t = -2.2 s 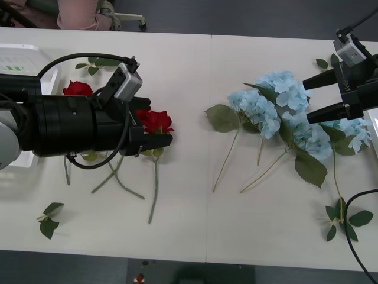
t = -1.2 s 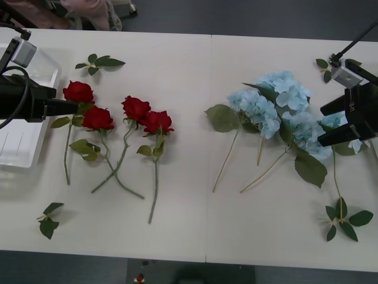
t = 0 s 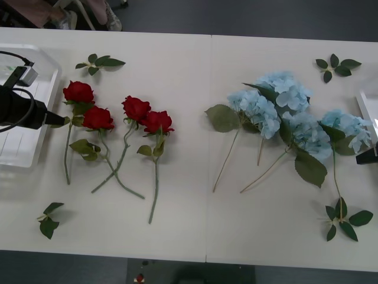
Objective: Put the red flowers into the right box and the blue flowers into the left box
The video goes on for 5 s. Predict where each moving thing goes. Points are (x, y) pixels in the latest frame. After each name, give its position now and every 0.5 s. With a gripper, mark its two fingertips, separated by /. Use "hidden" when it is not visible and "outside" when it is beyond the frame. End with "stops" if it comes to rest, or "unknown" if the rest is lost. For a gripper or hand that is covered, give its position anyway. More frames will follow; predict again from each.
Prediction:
red rose: (73, 125) (73, 125) (73, 125) (73, 125) (73, 125) (74, 126) (75, 126) (77, 89) (80, 43) (151, 34) (203, 30)
blue hydrangea: (343, 149) (343, 149) (343, 149) (342, 150) (342, 147) (347, 135) (352, 123) (355, 93) (357, 59) (337, 122) (338, 123)
robot's left gripper: (61, 121)/(35, 116) (71, 124)/(44, 120) (75, 131)/(48, 126) (83, 137)/(57, 130) (82, 139)/(55, 131) (74, 136)/(63, 133) (68, 134)/(68, 134) (66, 113)/(66, 112) (75, 50)/(75, 50) (151, 52)/(150, 52) (209, 30)/(209, 30)
robot's right gripper: (361, 161)/outside (344, 166)/outside (322, 165)/(354, 163) (327, 166)/(356, 165) (325, 169)/(349, 168) (330, 168)/(331, 168) (345, 148)/(345, 148) (364, 110)/(364, 110) (351, 91)/(351, 91) (362, 114)/(375, 114) (332, 107)/(352, 104)

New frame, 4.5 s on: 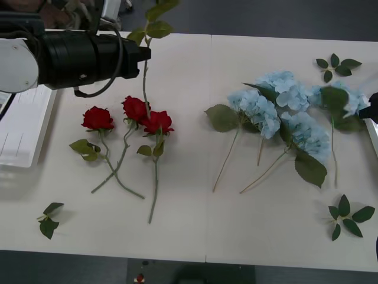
red rose: (151, 34) (203, 30) (255, 26) (261, 24) (261, 24) (277, 23) (294, 22) (307, 21) hidden hidden hidden
robot's left gripper: (151, 52)/(150, 52) (209, 30)/(209, 30) (258, 39)/(257, 39) (265, 35)/(265, 35) (265, 35)/(265, 35) (265, 35)/(264, 35) (281, 36)/(251, 34) (272, 31)/(240, 32) (174, 101)/(158, 101) (117, 137)/(96, 145) (105, 143)/(78, 156)
robot's right gripper: (362, 114)/(375, 114) (332, 107)/(352, 104) (319, 97)/(320, 94) (271, 88)/(271, 86) (243, 93)/(245, 91) (244, 92)/(244, 92) (248, 88)/(248, 88) (309, 88)/(309, 88) outside outside outside

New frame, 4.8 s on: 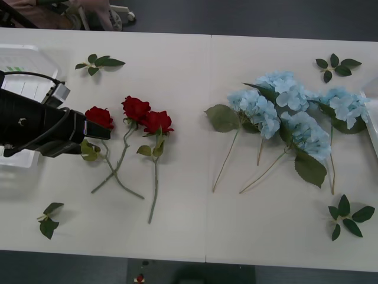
red rose: (103, 146) (103, 146) (103, 146) (103, 146) (103, 146) (103, 146) (102, 148) (99, 146) (106, 111) (148, 64) (223, 55)
robot's left gripper: (107, 136)/(81, 150) (102, 133)/(75, 149) (107, 126)/(80, 141) (114, 135)/(84, 145) (117, 140)/(87, 148) (117, 142)/(88, 149) (111, 146)/(96, 149) (101, 146)/(101, 146) (105, 103)/(104, 103) (157, 57)/(157, 57) (234, 41)/(234, 41)
robot's right gripper: outside outside outside outside outside (362, 122)/outside (338, 127)/(362, 131) (330, 132)/(358, 137) (319, 137)/(346, 140) (333, 115)/(353, 114) (326, 107)/(326, 101)

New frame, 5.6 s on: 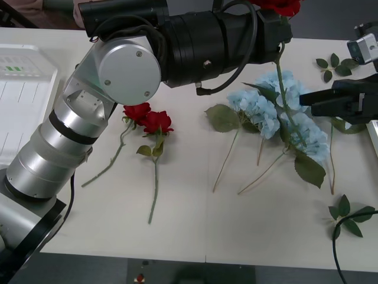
red rose: (280, 50) (276, 49) (276, 49) (276, 51) (275, 47) (315, 47) (373, 54) hidden hidden hidden hidden
robot's left gripper: (289, 28)/(288, 28) (285, 27)/(285, 27) (285, 27)/(285, 27) (287, 27)/(283, 27) (307, 23)/(267, 30) (299, 24)/(260, 32) (184, 67)/(161, 72) (126, 105)/(101, 99) (110, 130)/(86, 119) (121, 134)/(98, 121) (133, 136)/(110, 122)
robot's right gripper: (313, 107)/(302, 99) (279, 100)/(268, 94) (261, 96)/(259, 95) (260, 96)/(260, 95) (260, 95)/(260, 95) (310, 94)/(310, 94) outside outside outside outside outside

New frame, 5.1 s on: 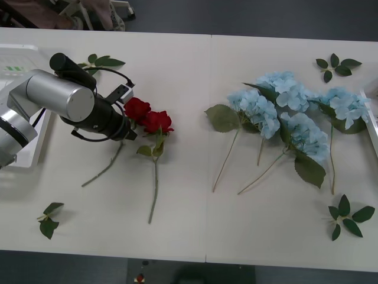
red rose: (123, 133) (123, 133) (123, 133) (123, 134) (127, 132) (138, 103) (181, 53) (236, 40) (263, 41) (291, 43) (291, 43)
robot's left gripper: (134, 135)/(112, 121) (138, 135)/(116, 121) (137, 136)/(115, 121) (131, 135)/(120, 127) (126, 131)/(126, 131) (138, 100)/(138, 100) (178, 47)/(178, 47) (249, 14)/(249, 14) (283, 7)/(283, 7) (291, 18)/(291, 18) (291, 18)/(291, 18)
robot's right gripper: outside outside (352, 139)/outside (331, 139)/(361, 141) (326, 141)/(353, 143) (324, 144)/(343, 144) (332, 144)/(336, 144) (315, 134)/(346, 137) (335, 125)/(355, 120) (332, 115)/(331, 106) (301, 90)/(300, 87)

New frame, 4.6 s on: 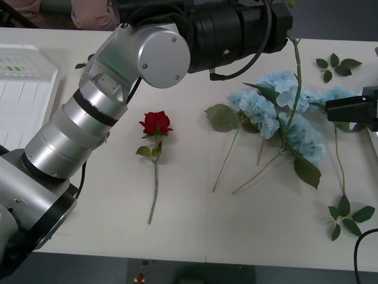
robot's left gripper: (291, 18)/(291, 18) (291, 18)/(291, 18) (291, 18)/(291, 18) (297, 18)/(285, 18) (314, 17)/(272, 19) (305, 20)/(265, 23) (216, 100)/(191, 93) (163, 160)/(140, 144) (141, 156)/(116, 145) (162, 150)/(133, 144) (170, 147)/(142, 142)
robot's right gripper: (329, 112)/(327, 106) (295, 86)/(294, 83) (289, 79)/(289, 79) (289, 79)/(289, 79) (292, 79)/(292, 79) (374, 91)/(374, 91) outside outside outside outside (364, 130)/outside

